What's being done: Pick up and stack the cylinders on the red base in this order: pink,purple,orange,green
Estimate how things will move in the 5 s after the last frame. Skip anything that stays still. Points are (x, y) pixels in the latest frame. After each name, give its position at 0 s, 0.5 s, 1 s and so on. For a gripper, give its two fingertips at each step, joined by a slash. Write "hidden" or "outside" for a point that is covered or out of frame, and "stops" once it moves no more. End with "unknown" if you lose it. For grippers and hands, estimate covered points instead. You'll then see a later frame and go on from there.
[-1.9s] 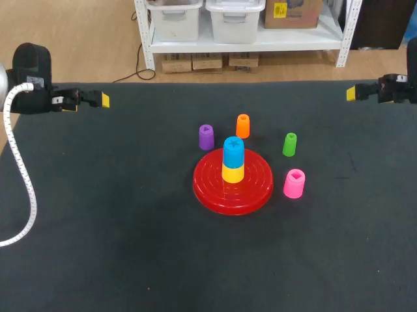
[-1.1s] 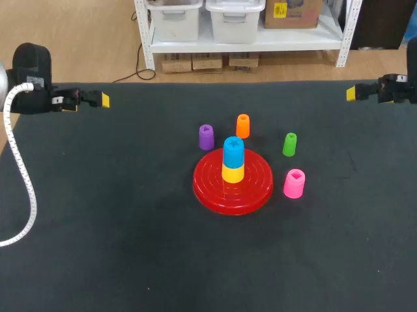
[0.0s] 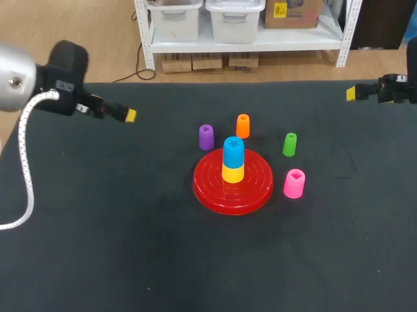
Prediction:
robot's left gripper: (102, 105)/(130, 116) (116, 126)/(131, 153) (112, 123)/(113, 154) (107, 118)/(114, 143) stops
robot's right gripper: (350, 96)/(379, 99) (350, 96)/(379, 99) (350, 96)/(379, 99) (350, 96)/(379, 99) (350, 96)/(379, 99) (307, 129)/(336, 121) (283, 181)/(309, 159) (280, 180)/(311, 160) (283, 184)/(312, 164) (286, 181)/(307, 167) (288, 185)/(306, 173)

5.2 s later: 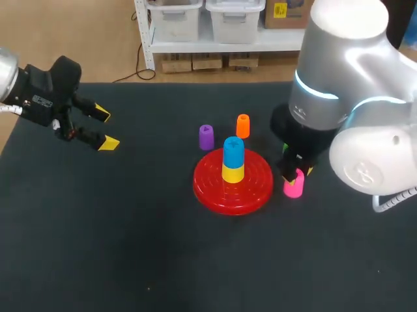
pink cylinder: (294, 183) (288, 141) (253, 129) (239, 131) (234, 136) stops
robot's right gripper: (292, 182)/(303, 174) (286, 141)/(299, 133) (252, 125)/(264, 116) (234, 130)/(245, 121) (232, 134)/(243, 124) (232, 137)/(244, 128) (214, 114)/(240, 95) (195, 125)/(223, 104) (190, 129)/(218, 111) (190, 133)/(218, 117) (195, 141)/(224, 125)

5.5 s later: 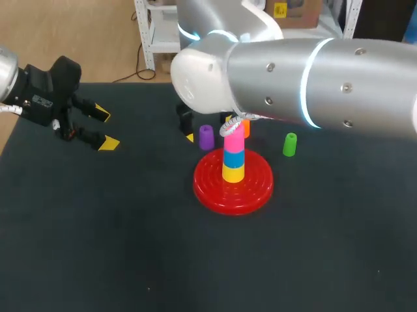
purple cylinder: (207, 137) (206, 137) (206, 137) (208, 121) (216, 95) (228, 97) (237, 110) (237, 118) (235, 120) stops
robot's right gripper: (193, 138)/(223, 124) (202, 134)/(216, 128) (201, 135)/(213, 129) (201, 118)/(212, 113) (213, 86)/(225, 81) (229, 91)/(241, 85) (233, 104)/(245, 97) (238, 115)/(249, 108) (232, 114)/(243, 107) (233, 116)/(244, 109) (232, 119)/(243, 111)

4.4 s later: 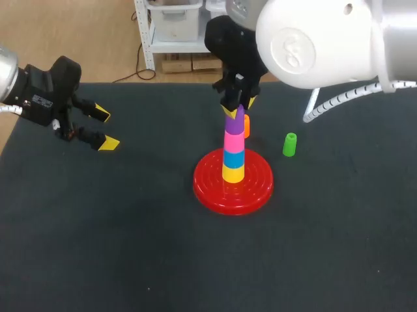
robot's right gripper: (233, 115)/(244, 107) (232, 120)/(243, 112) (227, 120)/(240, 111) (227, 82)/(264, 67) (236, 81)/(272, 73) (232, 110)/(266, 101) (232, 117)/(266, 109) (235, 118)/(269, 111) (231, 118)/(266, 111) (232, 124)/(263, 118) (241, 123)/(251, 121)

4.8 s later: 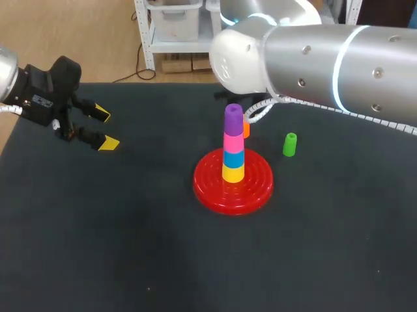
orange cylinder: (243, 126) (246, 111) (244, 68) (241, 73) (238, 81) (236, 95) (235, 100) stops
robot's right gripper: (238, 124)/(254, 121) (243, 108)/(254, 106) (241, 65)/(252, 63) (239, 51)/(252, 48) (235, 79)/(248, 75) (236, 91)/(249, 86) (233, 97)/(246, 93) (232, 95)/(244, 91) (226, 81)/(248, 75) (251, 73)/(295, 66) (264, 114)/(302, 108)

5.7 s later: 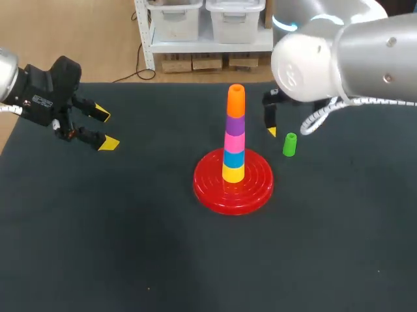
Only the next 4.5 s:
green cylinder: (290, 144) (290, 144) (290, 144) (290, 144) (290, 143) (290, 139) (290, 135) (286, 113) (276, 65) (259, 72)
robot's right gripper: (277, 134)/(314, 127) (276, 135)/(313, 129) (277, 133)/(314, 129) (281, 141)/(317, 136) (284, 136)/(302, 133) (283, 137)/(300, 134) (288, 139)/(298, 137) (287, 107)/(297, 105) (275, 51)/(286, 47) (250, 71)/(262, 65)

